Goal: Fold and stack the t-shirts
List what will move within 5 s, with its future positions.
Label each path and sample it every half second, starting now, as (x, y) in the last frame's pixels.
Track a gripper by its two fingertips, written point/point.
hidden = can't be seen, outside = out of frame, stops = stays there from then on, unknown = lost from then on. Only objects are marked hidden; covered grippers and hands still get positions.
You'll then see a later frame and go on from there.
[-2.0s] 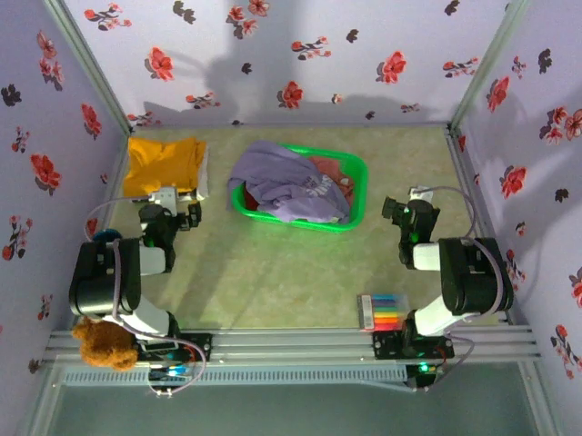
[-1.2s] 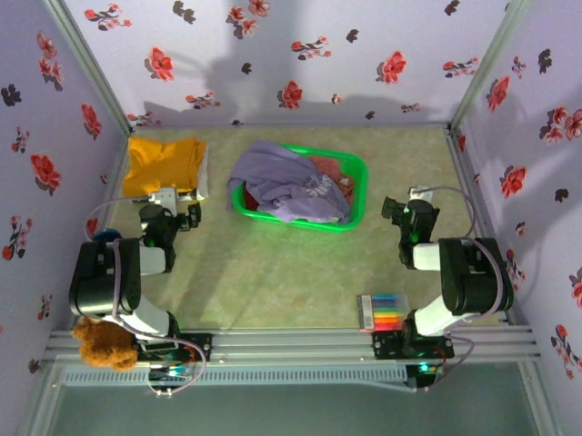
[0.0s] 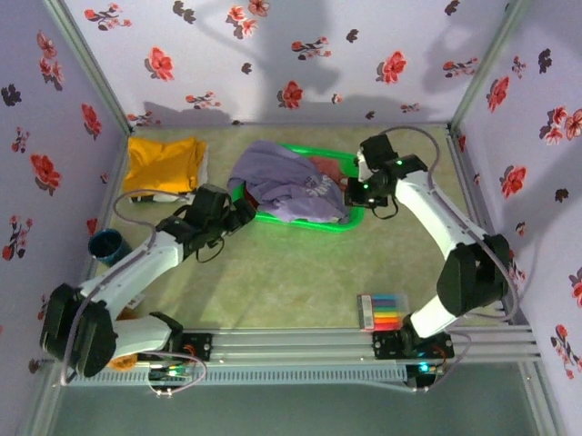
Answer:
purple t-shirt: (287, 183) (290, 183) (324, 171) (342, 174) (360, 178) (378, 182) (399, 172) (407, 169) (408, 170) (408, 170) (403, 142)
green plastic basket: (300, 188) (303, 187) (337, 184) (353, 186) (368, 187) (384, 188) (407, 178) (419, 174) stops
dark red t-shirt: (277, 193) hidden hidden hidden hidden (371, 191) (390, 180) (401, 175) stops
dusty pink t-shirt: (329, 180) (331, 180) (366, 190) hidden hidden hidden (430, 185) (435, 182) stops
robot's left gripper: (224, 230)/(249, 211) (252, 215)/(273, 195) (288, 189)/(308, 171) (331, 183)/(352, 167) (298, 169)/(321, 156) (268, 198)/(293, 185) (249, 211)/(275, 198) (257, 217)/(285, 207) (281, 218)/(310, 212) (290, 220)/(319, 214) (282, 211)/(311, 203)
robot's right gripper: (349, 202)/(355, 202) (343, 217)/(349, 217) (348, 229)/(356, 230) (368, 215)/(384, 220) (352, 194)/(368, 202) (334, 172)/(347, 181) (374, 148)/(386, 160) (389, 136)/(407, 149) (389, 179)/(408, 187) (398, 180)/(399, 180) (416, 118)/(416, 118)

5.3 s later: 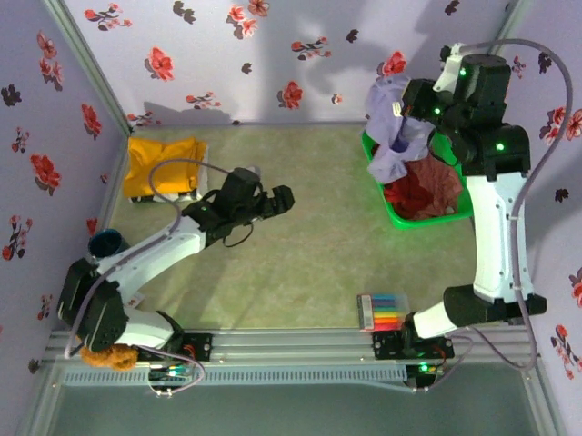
purple t-shirt: (400, 127) (352, 160) (312, 202) (308, 205) (307, 205) (309, 203) (276, 198) (238, 206) (230, 216) stops
robot's left gripper: (261, 206)/(289, 196) (209, 210)/(237, 195) (195, 246)/(223, 230) (244, 257)/(271, 248) (289, 248)/(303, 241) (300, 235)/(300, 235) (198, 169)/(198, 169) (146, 190)/(146, 189) (165, 210)/(165, 210) (165, 203)/(165, 203) (165, 205)/(166, 204)
robot's right gripper: (410, 88)/(410, 88) (372, 82)/(372, 82) (248, 175)/(262, 175) (314, 148)/(333, 152) (361, 177)/(380, 184) (374, 176)/(393, 185) (379, 176)/(398, 185) (345, 202)/(364, 208) (303, 231)/(319, 234) (297, 234)/(310, 235) (298, 231)/(312, 232)

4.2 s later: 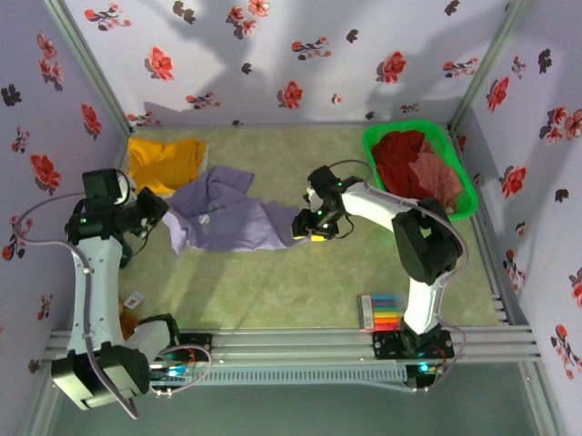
purple t-shirt: (231, 216) (231, 216) (231, 216) (236, 218) (247, 222) (250, 224) (247, 226) stops
robot's left gripper: (166, 208)/(166, 207) (165, 204)/(166, 204) (168, 209)/(168, 208) (170, 214)/(170, 213) (159, 194)/(160, 194) (169, 193)/(170, 192) (165, 204)/(166, 204) (162, 209)/(162, 208) (163, 211)/(163, 211) (157, 202)/(158, 202) (158, 197)/(158, 197)
robot's right gripper: (297, 236)/(312, 238) (300, 234)/(307, 235) (299, 231)/(312, 231) (302, 236)/(307, 236) (331, 217)/(332, 217) (361, 209)/(362, 209) (347, 204)/(360, 208) (343, 243)/(359, 248) (339, 242)/(345, 244) (338, 221)/(347, 224) (342, 251)/(355, 255)

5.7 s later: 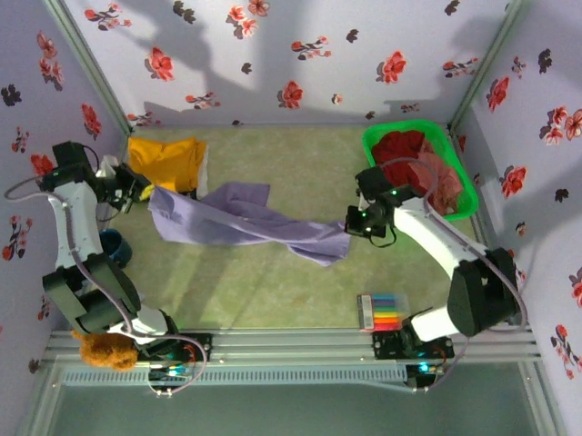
purple t-shirt: (241, 222) (260, 192) (251, 201) (264, 226) (264, 227) (264, 227) (264, 227) (264, 227) (266, 225) (265, 199) (258, 164)
robot's left gripper: (151, 187)/(152, 186) (130, 134)/(131, 133) (144, 170)/(144, 169) (159, 188)/(159, 188) (169, 201)/(169, 200) (170, 200)/(170, 200) (172, 200)/(172, 199) (172, 199)/(172, 199) (171, 199)/(172, 199) (148, 146)/(149, 145) (91, 65)/(91, 65)
robot's right gripper: (351, 231)/(352, 232) (386, 161)/(386, 161) (379, 228)/(380, 228) (342, 206)/(357, 211) (345, 233)/(359, 236) (344, 252)/(354, 254) (342, 248)/(351, 250) (342, 249)/(349, 251) (345, 245)/(346, 246) (378, 177)/(378, 178) (434, 125)/(434, 125)

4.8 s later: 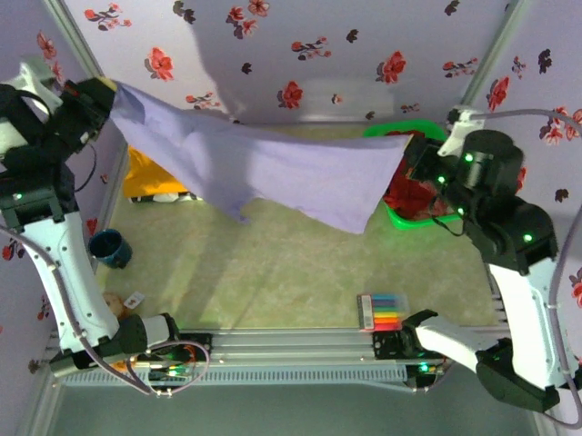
purple t-shirt: (258, 163) (258, 165) (258, 206) (264, 235) (267, 236) (269, 230) stops
robot's left gripper: (110, 84)/(110, 84) (79, 72)/(79, 72) (69, 104)/(69, 103) (170, 135)/(170, 134) (193, 150)/(204, 136) (177, 173)/(196, 155) (186, 258)/(204, 242) (186, 270)/(203, 254) (175, 292)/(194, 276) (183, 296)/(193, 286) (179, 280)/(188, 272)
robot's right gripper: (412, 139)/(413, 139) (466, 128)/(466, 128) (486, 156)/(486, 156) (381, 155)/(381, 155) (357, 153)/(376, 153) (378, 189)/(399, 193) (375, 274)/(387, 278) (379, 270)/(389, 274) (381, 273)/(385, 275) stops

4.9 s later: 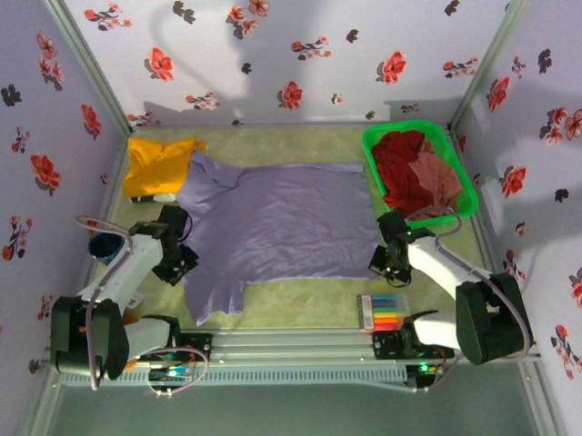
purple t-shirt: (271, 228) (271, 229) (269, 231) (268, 226) (267, 219) (267, 214) (266, 211) stops
robot's left gripper: (179, 278)/(188, 270) (183, 281)/(191, 275) (180, 276)/(180, 275) (187, 255)/(187, 255) (187, 233)/(187, 233) (185, 225)/(185, 225) (188, 222)/(190, 221) (182, 228)/(194, 220) (188, 260)/(203, 250) (192, 268)/(201, 261) (193, 247)/(194, 247)
robot's right gripper: (382, 272)/(383, 272) (383, 272)/(384, 272) (385, 269)/(386, 269) (379, 247)/(379, 247) (377, 235)/(377, 235) (379, 223)/(379, 223) (372, 213)/(382, 217) (361, 220)/(375, 225) (352, 225)/(365, 230) stops

